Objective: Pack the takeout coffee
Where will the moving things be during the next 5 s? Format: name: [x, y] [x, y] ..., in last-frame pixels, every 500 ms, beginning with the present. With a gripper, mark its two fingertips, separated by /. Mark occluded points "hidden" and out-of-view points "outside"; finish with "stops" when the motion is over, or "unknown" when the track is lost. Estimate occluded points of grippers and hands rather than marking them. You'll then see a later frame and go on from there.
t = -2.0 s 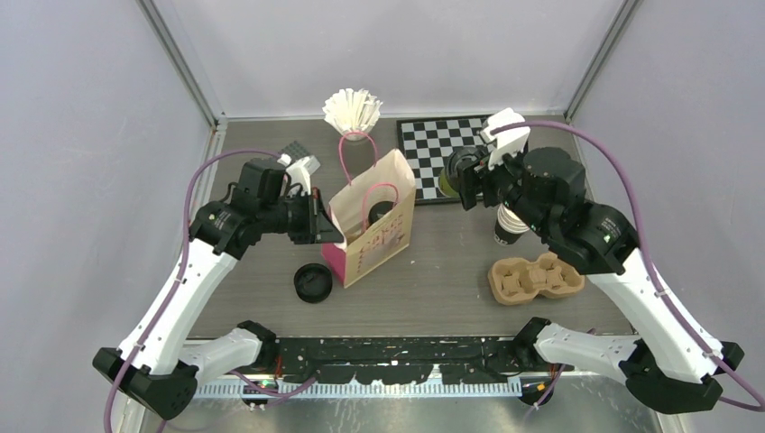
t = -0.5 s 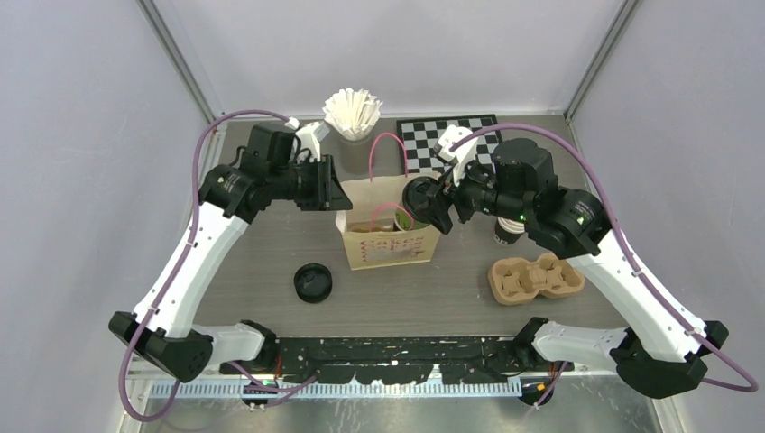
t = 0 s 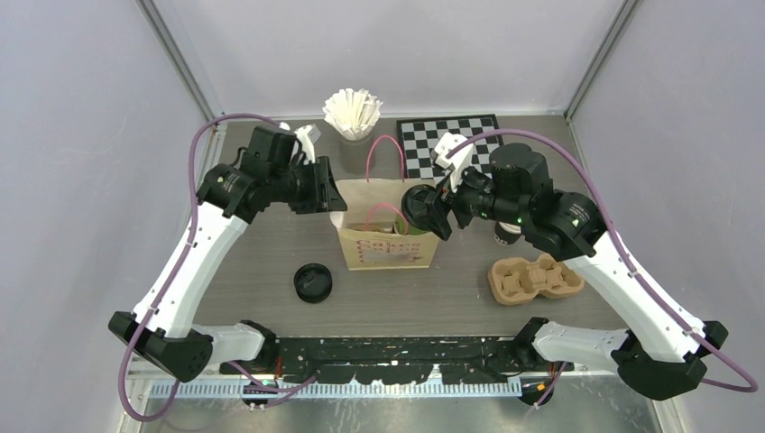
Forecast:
paper bag with pink handles: [386, 224] [385, 227] [385, 228] [390, 232] [401, 238] [400, 238] [396, 242] [396, 248] stops
green coffee cup with black lid: [416, 209] [417, 219] [417, 227] [414, 226] [409, 219] [408, 216] hidden hidden hidden hidden hidden
robot's left gripper: [331, 207]/[345, 206] [325, 204]/[341, 200] [331, 200]/[341, 199] [350, 207]/[350, 207] [355, 222]/[356, 223] [356, 219]/[357, 220] [340, 222]/[351, 226] [333, 244]/[345, 250] [338, 240]/[350, 246] [340, 234]/[353, 239] [352, 242]/[352, 242]
robot's right gripper: [416, 217]/[435, 188] [419, 227]/[437, 197] [417, 236]/[434, 205] [415, 238]/[432, 206] [406, 227]/[421, 193] [401, 234]/[410, 199] [393, 262]/[397, 224] [394, 282]/[397, 245] stops

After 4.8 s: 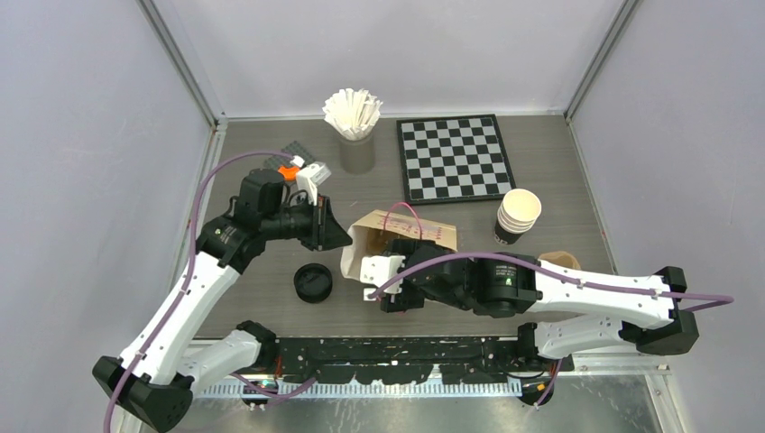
paper bag with pink handles: [399, 249] [404, 252] [405, 254] [408, 257] stops
robot's left gripper: [350, 238]/[352, 239] [353, 242]/[353, 243] [354, 246]/[355, 246] [356, 252]/[357, 253] stops
robot's right gripper: [394, 283]/[399, 247] [385, 274]/[388, 239] [390, 269]/[387, 236] [386, 272]/[380, 241] [387, 274]/[378, 245] [381, 273]/[371, 245] [382, 270]/[372, 243] stops

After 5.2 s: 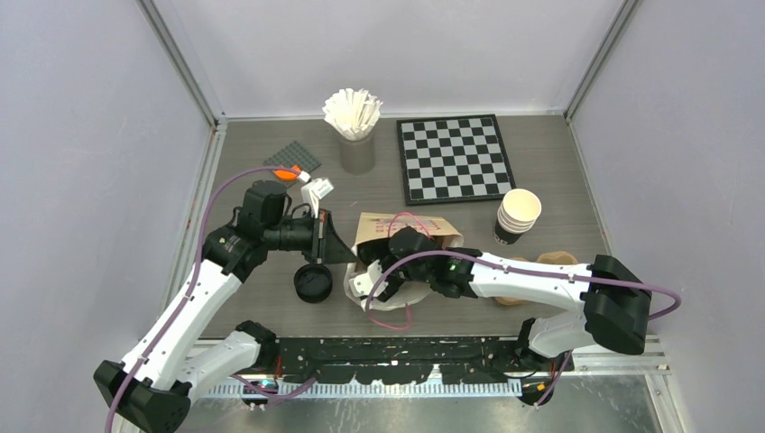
paper bag with pink handles: [403, 261] [404, 260] [404, 259] [403, 257] [401, 256] [401, 254] [401, 251] [401, 248] [398, 239] [395, 232] [393, 228]
robot's left gripper: [355, 257]/[356, 257] [356, 256]/[356, 256] [356, 255]/[356, 255] [356, 253]/[357, 253] [355, 251]/[356, 251] [354, 248]/[355, 248] [355, 247]/[356, 247] [353, 245]/[354, 245] [354, 238]/[354, 238] [351, 232]/[352, 232] [347, 229]/[348, 229]
robot's right gripper: [381, 265]/[371, 238] [384, 267]/[373, 235] [385, 267]/[373, 235] [385, 267]/[373, 234] [384, 268]/[373, 234] [387, 268]/[377, 235] [387, 263]/[380, 232] [388, 240]/[389, 220] [394, 227]/[398, 209] [397, 208]/[404, 192] [403, 186]/[416, 170]

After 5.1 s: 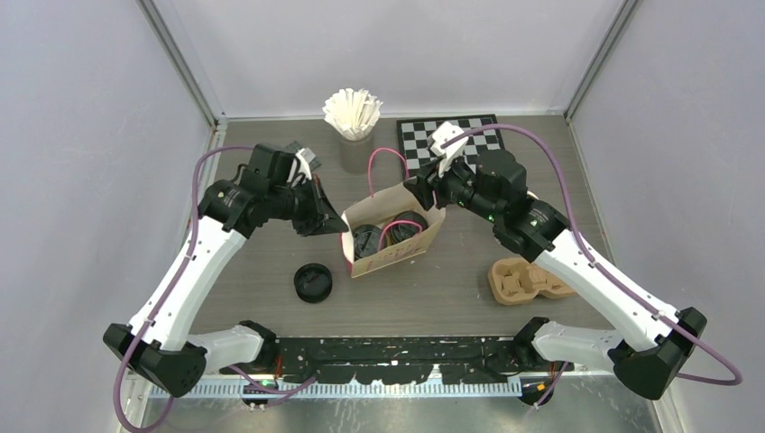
paper bag with pink handles: [392, 227] [386, 220] [380, 214] stops
green coffee cup with black lid: [408, 228] [401, 222] [396, 215] stops
coffee cup with black lid: [367, 240] [363, 234] [361, 226] stops
white wrapped straw: [347, 122] [347, 122] [347, 122] [347, 122] [347, 122] [347, 122] [347, 122] [345, 118] [337, 98] [355, 108] [376, 146]
robot's left gripper: [346, 228]/[347, 228] [336, 219]/[339, 217] [325, 194]/[337, 191] [291, 146]/[330, 138] [318, 129]/[335, 122] [336, 113]/[340, 111] [336, 119]/[343, 116] [338, 114]/[339, 114] [312, 69]/[313, 69] [316, 87]/[316, 87] [337, 122]/[338, 122]
robot's right gripper: [405, 182]/[420, 167] [424, 156]/[447, 147] [434, 152]/[465, 149] [434, 176]/[472, 173] [443, 182]/[480, 176] [438, 179]/[473, 180] [435, 180]/[470, 179] [438, 181]/[473, 180] [433, 179]/[468, 178] [434, 178]/[470, 175] [445, 177]/[482, 171]

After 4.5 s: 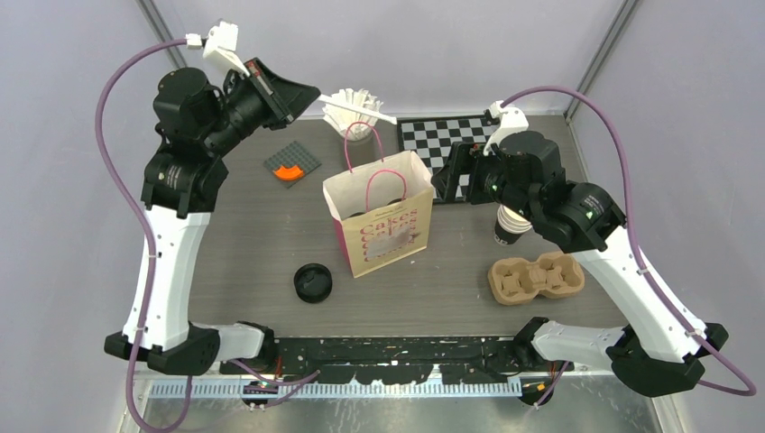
white wrapped straw: [356, 109] [378, 149] [372, 173] [361, 201] stops
robot's left gripper: [317, 88]/[317, 88] [338, 125]/[338, 124] [349, 144]/[350, 144] [326, 124]/[349, 115] [325, 134]/[335, 129] [343, 133]/[352, 130] [349, 131]/[349, 131] [339, 118]/[340, 118] [334, 111]/[336, 110] stops
robot's right gripper: [435, 178]/[470, 175] [446, 177]/[483, 172] [454, 183]/[492, 177] [451, 183]/[489, 176] stops

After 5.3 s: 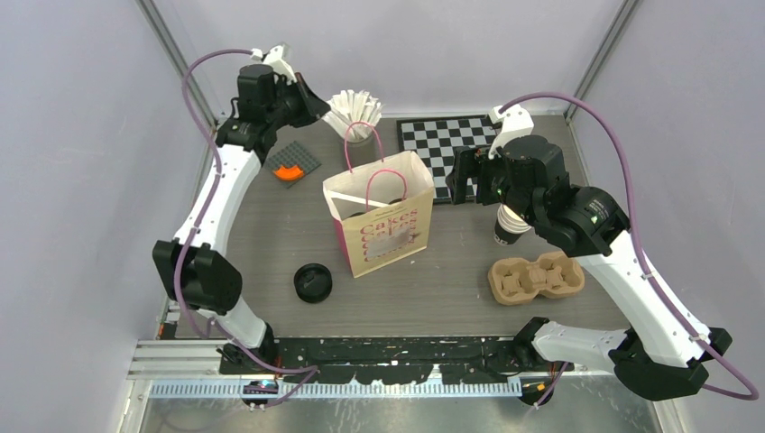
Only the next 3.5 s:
white wrapped straw: [344, 122] [341, 121] [346, 133] [351, 145] [355, 160] [357, 177] [358, 194] [360, 206]
robot's left gripper: [327, 106]/[328, 106] [315, 104]/[315, 104] [288, 91]/[289, 91] [307, 103]/[308, 103] [328, 153]/[329, 153] [334, 166]/[356, 164] [293, 166]/[326, 169] [281, 188]/[315, 189]
robot's right gripper: [449, 178]/[489, 171] [448, 176]/[488, 168] [446, 175]/[486, 167] [448, 174]/[488, 166] [451, 174]/[491, 166] [451, 175]/[491, 166] [453, 174]/[494, 172] [468, 177]/[508, 177]

